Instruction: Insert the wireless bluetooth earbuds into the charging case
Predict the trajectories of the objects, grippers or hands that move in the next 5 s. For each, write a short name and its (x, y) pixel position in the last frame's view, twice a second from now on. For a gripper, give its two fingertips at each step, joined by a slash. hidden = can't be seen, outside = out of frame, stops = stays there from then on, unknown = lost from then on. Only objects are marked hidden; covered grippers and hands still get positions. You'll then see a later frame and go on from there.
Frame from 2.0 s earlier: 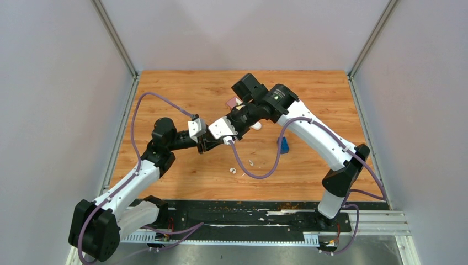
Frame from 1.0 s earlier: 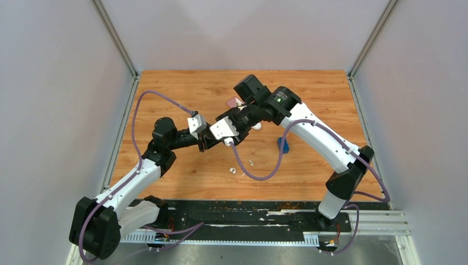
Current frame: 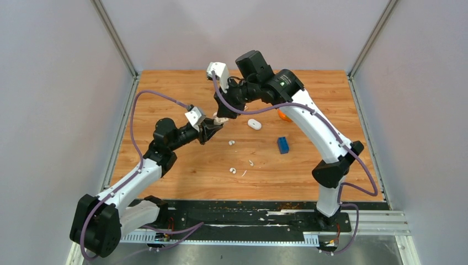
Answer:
cream charging case with hinged lid: (221, 121) (220, 120) (221, 121) (223, 124) (225, 126) (226, 128) (226, 129) (226, 129) (226, 128) (226, 127) (221, 119)
robot's left gripper: (220, 122)/(222, 125) (220, 122)/(222, 125) (221, 123)/(223, 126) (222, 125)/(224, 129) (224, 128)/(226, 132) (225, 129)/(227, 133) (226, 130)/(228, 134) (226, 131)/(228, 134) (226, 131)/(228, 134) (226, 131)/(228, 135) (223, 127)/(225, 130)
robot's right gripper: (218, 115)/(221, 109) (220, 122)/(224, 116) (217, 123)/(220, 118) (218, 121)/(219, 119) (219, 121)/(221, 118) (223, 123)/(225, 111) (221, 128)/(223, 114) (222, 128)/(224, 115) (223, 127)/(225, 114) (228, 127)/(230, 114) (254, 109)/(259, 99)

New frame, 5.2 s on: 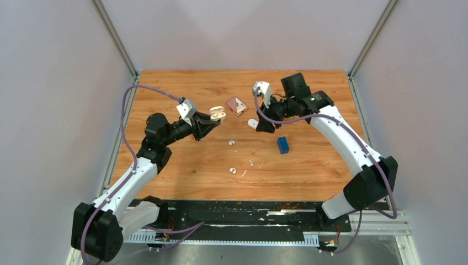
robot's right gripper: (257, 129)/(260, 121) (255, 157)/(259, 151) (257, 159)/(258, 152) (253, 154)/(253, 148) (245, 159)/(245, 153) (249, 161)/(249, 154) (260, 167)/(260, 161) (257, 165)/(256, 159) (256, 163)/(256, 157) (252, 173)/(251, 167) (252, 163)/(252, 159)

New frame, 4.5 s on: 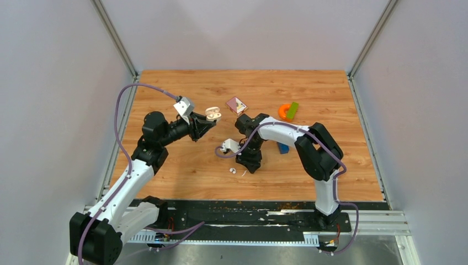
robot's right gripper: (252, 173)/(251, 167) (252, 163)/(252, 158) (250, 157)/(250, 154) (253, 165)/(252, 161) (253, 171)/(252, 167) (252, 172)/(251, 168) (247, 161)/(246, 157) (250, 168)/(247, 163) (252, 173)/(248, 167) (249, 176)/(246, 172) (249, 176)/(246, 172)

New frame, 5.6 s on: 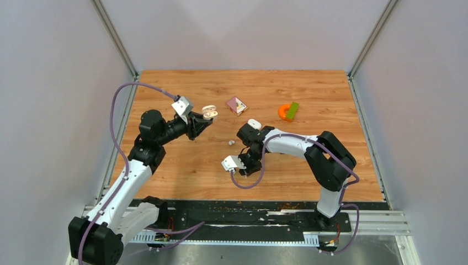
cream charging case with hinged lid: (210, 112) (210, 112) (211, 114) (221, 123) stops
robot's left gripper: (209, 118)/(212, 121) (209, 118)/(212, 121) (211, 120)/(213, 123) (221, 129)/(223, 132) (227, 131)/(229, 135) (228, 129)/(229, 132) stops
robot's right gripper: (247, 176)/(245, 173) (248, 175)/(246, 172) (251, 149)/(250, 145) (244, 132)/(242, 129) (238, 125)/(236, 122) (235, 122)/(233, 120) (234, 121)/(232, 119) stops

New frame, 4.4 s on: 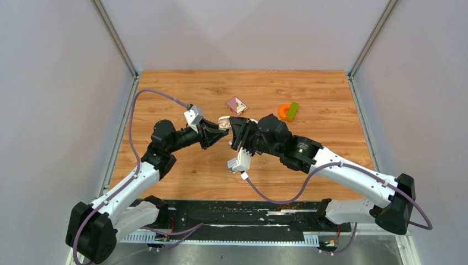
cream charging case with hinged lid: (225, 123) (224, 122) (218, 118) (210, 114) (205, 113) (203, 113) (203, 112) (204, 111) (204, 111) (205, 110) (209, 102)
robot's left gripper: (226, 128)/(228, 132) (225, 128)/(227, 131) (217, 123)/(220, 126) (209, 119)/(211, 122) (204, 119)/(207, 121) (203, 118)/(206, 121) (203, 117)/(206, 120) (203, 116)/(206, 119) (204, 116)/(207, 119) (204, 117)/(207, 119) (209, 108)/(212, 110)
robot's right gripper: (234, 124)/(229, 120) (234, 125)/(229, 120) (250, 104)/(252, 97) (244, 136)/(246, 133) (236, 140)/(240, 138) (236, 145)/(241, 142) (236, 145)/(240, 143) (237, 145)/(240, 143) (237, 146)/(241, 144) (239, 146)/(241, 144) (249, 95)/(251, 94)

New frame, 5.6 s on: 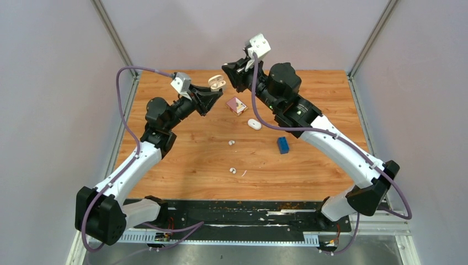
cream charging case with hinged lid: (216, 83) (216, 83) (216, 83) (215, 82) (215, 82) (214, 81) (214, 81) (216, 85) (222, 97) (224, 110) (225, 116)
robot's left gripper: (219, 89)/(222, 91) (219, 89)/(222, 91) (219, 89)/(222, 91) (219, 88)/(221, 91) (218, 88)/(221, 90) (218, 88)/(221, 90) (218, 88)/(220, 90) (218, 88)/(221, 90) (224, 107)/(226, 110) (225, 118)/(227, 122) (225, 120)/(227, 124)
robot's right gripper: (225, 65)/(228, 64) (224, 68)/(227, 67) (221, 76)/(224, 74) (220, 76)/(223, 75) (221, 76)/(223, 74) (221, 76)/(223, 75) (220, 79)/(224, 76) (219, 78)/(231, 70) (244, 97)/(246, 89) (235, 125)/(234, 119) (238, 122)/(236, 115)

